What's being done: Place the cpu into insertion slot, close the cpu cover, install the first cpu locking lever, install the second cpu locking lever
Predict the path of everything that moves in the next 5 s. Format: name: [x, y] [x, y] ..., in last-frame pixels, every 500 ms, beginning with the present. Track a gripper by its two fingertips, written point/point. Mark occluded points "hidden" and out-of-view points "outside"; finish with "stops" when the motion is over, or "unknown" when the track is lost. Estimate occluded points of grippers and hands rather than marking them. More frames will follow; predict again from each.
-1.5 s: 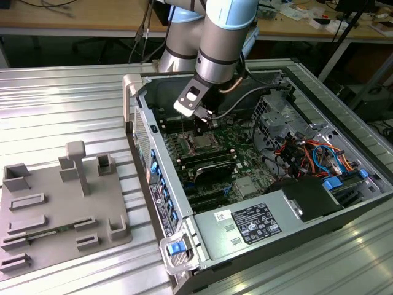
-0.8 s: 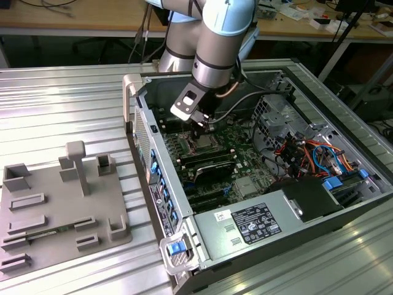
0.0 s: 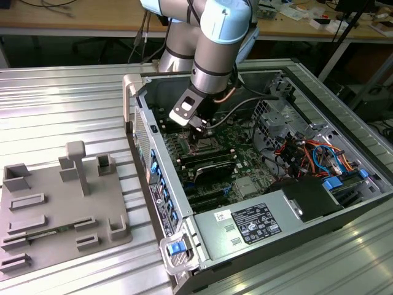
gripper: [195, 138]/[195, 137] [195, 137]/[195, 137] [198, 135]/[197, 135] [204, 133]/[204, 133] [207, 133]/[207, 133] [207, 133]/[207, 133] [207, 133]/[207, 133] [208, 131]/[208, 131] stops

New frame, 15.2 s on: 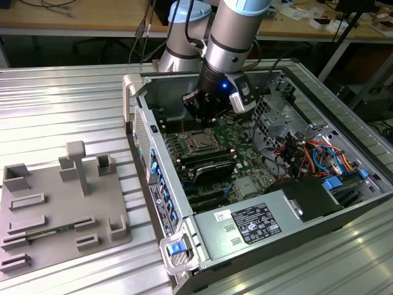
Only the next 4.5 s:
gripper: [202, 124]/[202, 124] [202, 123]/[202, 123] [202, 123]/[201, 123] [202, 123]/[201, 123] [202, 123]/[201, 123] [202, 123]/[201, 123] [201, 123]/[200, 123] [196, 124]/[196, 124] [191, 124]/[191, 125] [190, 124]/[189, 124]

